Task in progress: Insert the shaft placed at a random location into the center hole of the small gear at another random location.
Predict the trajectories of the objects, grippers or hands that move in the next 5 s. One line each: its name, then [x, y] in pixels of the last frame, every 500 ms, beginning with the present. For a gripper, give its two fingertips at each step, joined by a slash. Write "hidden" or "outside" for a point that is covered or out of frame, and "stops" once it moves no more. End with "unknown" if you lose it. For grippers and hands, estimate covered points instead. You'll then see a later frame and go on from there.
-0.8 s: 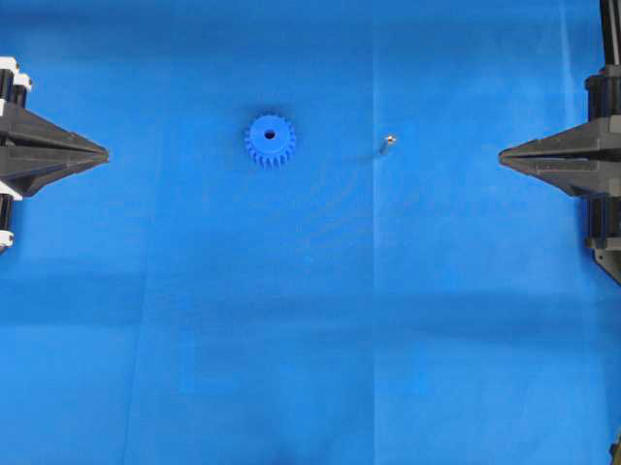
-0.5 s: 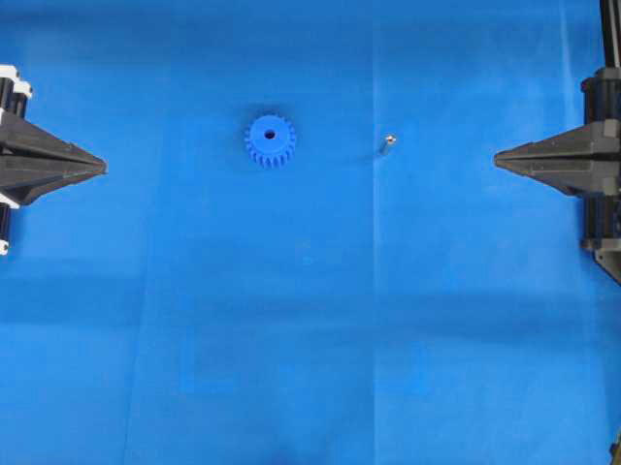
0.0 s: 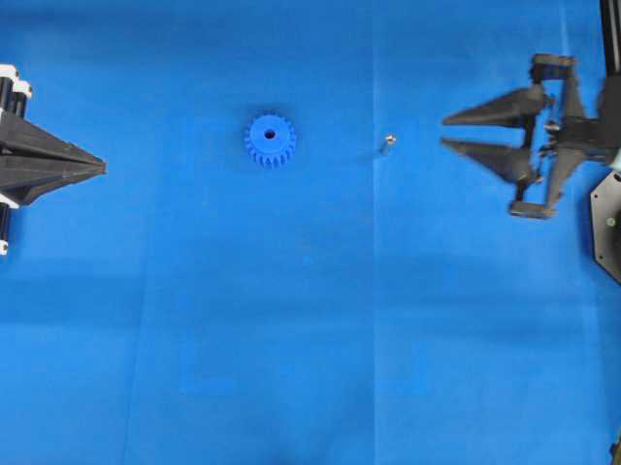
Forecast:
small metal shaft: [388, 143] [388, 143] [388, 143] [388, 143] [391, 137] [385, 125] [338, 120] [284, 113] [267, 114] [267, 122] [267, 119]
robot's right gripper: [439, 144]/[442, 117] [385, 160]/[400, 110] [373, 160]/[389, 117] [380, 142]/[381, 137] [383, 133]/[385, 127] [388, 126]/[389, 120] [324, 113]/[326, 108] [264, 107]/[265, 101] [254, 109]/[256, 103] [255, 120]/[256, 114] [254, 120]/[256, 114]

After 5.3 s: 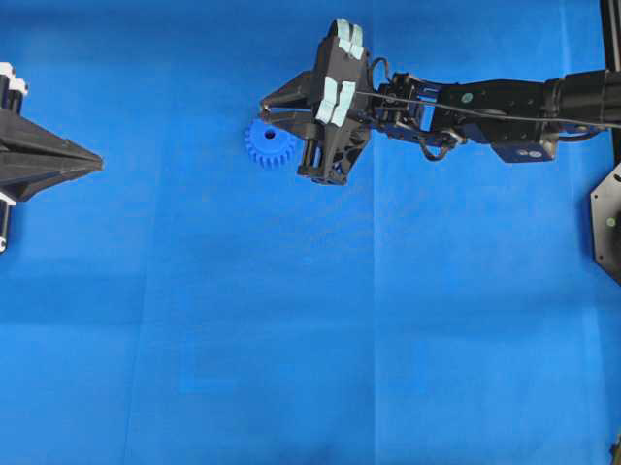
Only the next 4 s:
small metal shaft: [265, 112] [266, 119] [265, 121] [263, 115] [265, 116] [267, 124] [269, 129] stops
robot's right gripper: [253, 109]/[254, 103] [253, 114]/[254, 108] [252, 120]/[254, 114] [251, 113]/[252, 107] [253, 113]/[255, 107] [254, 120]/[256, 114] [256, 126]/[258, 120] [256, 131]/[258, 126] [255, 136]/[260, 122]

